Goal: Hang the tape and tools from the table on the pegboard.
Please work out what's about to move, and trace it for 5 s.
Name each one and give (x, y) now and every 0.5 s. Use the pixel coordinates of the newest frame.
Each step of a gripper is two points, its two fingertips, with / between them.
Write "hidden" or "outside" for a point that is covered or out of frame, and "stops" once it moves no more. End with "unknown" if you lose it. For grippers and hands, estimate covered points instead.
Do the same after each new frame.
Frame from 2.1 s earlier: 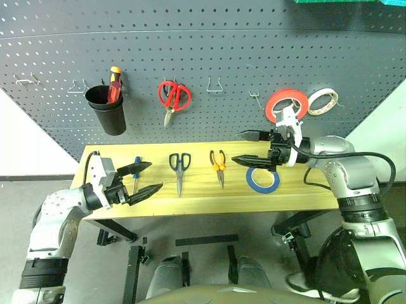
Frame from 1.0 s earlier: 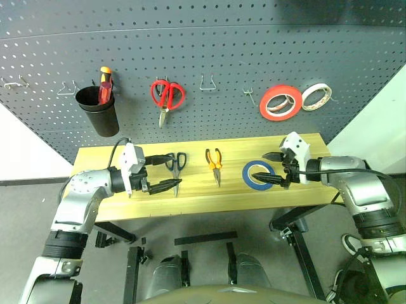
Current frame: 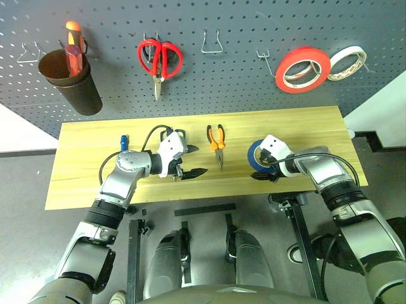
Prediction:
blue tape roll: (263, 155) (262, 145) (261, 133) (262, 115) (266, 83) (253, 93) (243, 95) (242, 96) (244, 94) (249, 79) (257, 54)
orange-handled pliers: (217, 144) (217, 144) (218, 144) (218, 146) (215, 156) (213, 160) (210, 161) (210, 161) (211, 160) (212, 151) (213, 137)
blue-handled scissors: (173, 150) (172, 150) (173, 150) (174, 152) (174, 162) (173, 166) (170, 167) (170, 168) (171, 167) (170, 158) (167, 145)
blue screwdriver: (124, 155) (123, 155) (124, 154) (125, 156) (127, 166) (128, 171) (125, 173) (125, 174) (126, 173) (122, 165) (115, 153)
left gripper: (199, 149)/(208, 170) (197, 144)/(206, 167) (188, 139)/(198, 163) (181, 130)/(192, 155) (178, 108)/(193, 133) (181, 100)/(196, 126) (180, 102)/(195, 128) (175, 113)/(190, 138) (165, 132)/(178, 154) (162, 141)/(175, 163) (163, 147)/(176, 168)
right gripper: (259, 156)/(250, 175) (257, 149)/(249, 165) (256, 141)/(249, 154) (256, 127)/(250, 138) (259, 98)/(251, 110) (246, 103)/(239, 113) (238, 97)/(229, 113) (236, 111)/(225, 127) (232, 131)/(217, 143) (232, 135)/(214, 144) (227, 130)/(209, 138)

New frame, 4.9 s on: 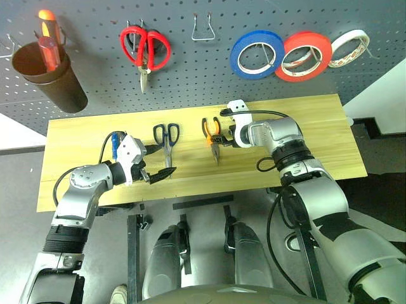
blue tape roll: (257, 54) (258, 51) (259, 51) (265, 53) (270, 60) (259, 85) (244, 97) (242, 98) (242, 98) (242, 99) (247, 99)
orange-handled pliers: (213, 137) (213, 137) (211, 136) (209, 134) (210, 125) (216, 62) (207, 20) (203, 35) (204, 39) (204, 76) (212, 76)
blue-handled scissors: (167, 146) (166, 144) (167, 144) (171, 144) (174, 146) (175, 160) (171, 168) (171, 169) (171, 169) (171, 170) (176, 169)
blue screwdriver: (115, 153) (115, 151) (115, 151) (120, 149) (124, 149) (128, 164) (126, 173) (126, 174) (126, 174) (127, 174) (131, 173)
left gripper: (163, 147)/(176, 168) (162, 148)/(177, 169) (160, 149)/(175, 170) (157, 147)/(173, 167) (151, 127)/(168, 151) (141, 93)/(163, 118) (138, 89)/(159, 115) (140, 103)/(162, 125) (142, 104)/(164, 127) (142, 106)/(163, 129) (142, 121)/(165, 138)
right gripper: (228, 130)/(211, 138) (220, 129)/(202, 138) (213, 132)/(202, 140) (211, 133)/(205, 138) (214, 124)/(206, 134) (219, 67)/(209, 79) (211, 17)/(197, 24) (207, 40)/(195, 44) (206, 44)/(194, 48) (214, 46)/(187, 54) (232, 60)/(216, 81)

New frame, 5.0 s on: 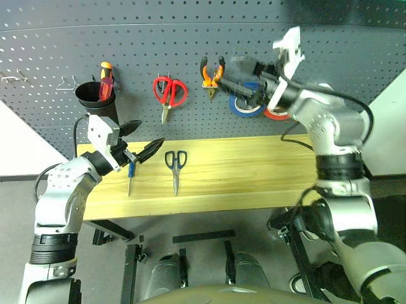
blue tape roll: (247, 99) (250, 98) (258, 83) (265, 69) (267, 64) (265, 63) (263, 63) (265, 61) (263, 72) (261, 87) (258, 92)
orange-handled pliers: (212, 76) (213, 73) (217, 56) (221, 39) (221, 32) (218, 31) (216, 31) (218, 30) (220, 42) (222, 60) (219, 66)
blue-handled scissors: (176, 169) (176, 167) (176, 157) (175, 147) (174, 144) (172, 144) (169, 143) (169, 135) (158, 132) (151, 93) (164, 103)
blue screwdriver: (131, 173) (131, 171) (129, 162) (127, 154) (125, 151) (123, 152) (122, 153) (122, 152) (126, 155) (133, 163) (133, 166)
left gripper: (142, 121)/(165, 138) (148, 143)/(171, 149) (150, 151)/(175, 156) (155, 154)/(180, 160) (167, 158)/(192, 160) (167, 154)/(186, 154) (168, 149)/(173, 149) (166, 145)/(171, 146) (155, 146)/(162, 149) (150, 114)/(158, 118) (158, 120)/(164, 123)
right gripper: (232, 60)/(216, 81) (225, 129)/(219, 153) (229, 129)/(226, 153) (233, 125)/(231, 151) (235, 122)/(233, 148) (236, 118)/(234, 144) (237, 118)/(235, 144) (241, 110)/(237, 136) (246, 97)/(243, 123) (250, 68)/(246, 98) (251, 61)/(245, 90)

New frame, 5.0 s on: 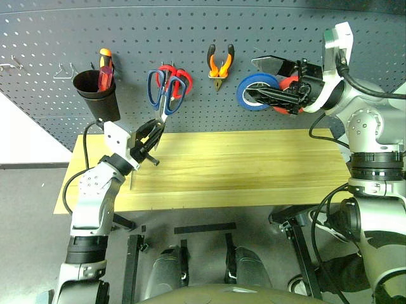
blue tape roll: (258, 92) (254, 92) (251, 92) (250, 92) (249, 94) (252, 95) (262, 83) (266, 71) (266, 69) (266, 67) (268, 75)
orange-handled pliers: (219, 66) (216, 67) (213, 67) (211, 68) (211, 70) (214, 71) (221, 55) (223, 41) (222, 39) (222, 37) (227, 46)
blue-handled scissors: (164, 103) (167, 102) (168, 95) (166, 94) (168, 98) (171, 96) (171, 84) (169, 74) (169, 73) (168, 72) (174, 77)
blue screwdriver: (133, 166) (131, 168) (129, 169) (129, 170) (129, 170) (131, 168) (131, 160) (128, 154) (128, 154) (128, 154) (138, 139)
left gripper: (158, 120)/(164, 123) (160, 117)/(167, 121) (162, 110)/(169, 114) (152, 108)/(174, 115) (128, 132)/(156, 139) (111, 154)/(138, 156) (110, 153)/(136, 155) (112, 151)/(134, 152) (118, 152)/(132, 153) (124, 152)/(130, 153) (137, 139)/(142, 142)
right gripper: (251, 61)/(245, 90) (253, 64)/(246, 92) (255, 67)/(247, 94) (257, 69)/(248, 96) (242, 92)/(237, 120) (201, 122)/(198, 146) (196, 119)/(192, 143) (194, 122)/(190, 147) (193, 123)/(190, 148) (192, 123)/(190, 149) (206, 105)/(205, 133)

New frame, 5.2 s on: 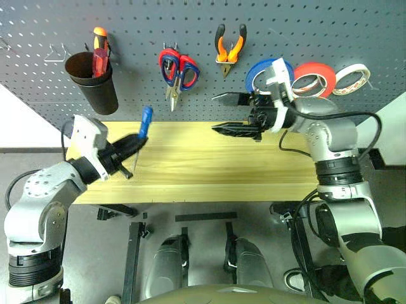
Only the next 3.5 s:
blue tape roll: (269, 78) (263, 91) (261, 97) (260, 98) (257, 98) (251, 97) stops
orange-handled pliers: (229, 49) (226, 64) (225, 72) (223, 73) (221, 72) (214, 72) (212, 74) (211, 74)
blue-handled scissors: (177, 79) (176, 89) (179, 95) (178, 96) (175, 96) (170, 97) stops
blue screwdriver: (142, 134) (118, 74) (80, 29) (61, 24) (86, 62) (97, 87) (97, 89) (96, 90)
left gripper: (141, 134)/(147, 138) (117, 77)/(126, 80) (75, 27)/(88, 28) (49, 14)/(67, 15) (55, 27)/(86, 31) (67, 31)/(104, 43) (126, 102)/(144, 123) (145, 138)/(156, 162)
right gripper: (212, 98)/(211, 127) (228, 58)/(225, 89) (234, 33)/(227, 66) (237, 30)/(230, 60) (239, 32)/(230, 61) (243, 34)/(236, 64) (246, 96)/(240, 121) (242, 130)/(239, 156)

